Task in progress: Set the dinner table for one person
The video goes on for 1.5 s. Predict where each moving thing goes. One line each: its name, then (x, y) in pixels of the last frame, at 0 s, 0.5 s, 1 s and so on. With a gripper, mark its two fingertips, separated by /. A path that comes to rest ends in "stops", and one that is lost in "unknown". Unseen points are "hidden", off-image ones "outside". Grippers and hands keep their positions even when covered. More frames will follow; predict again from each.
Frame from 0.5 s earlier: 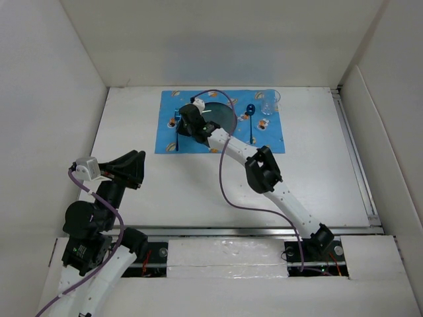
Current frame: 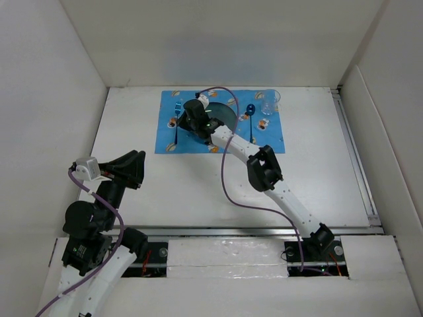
robot's right gripper: (178, 122)/(178, 122) (179, 122)/(181, 123) (182, 125)/(183, 125) (185, 103)/(197, 101)

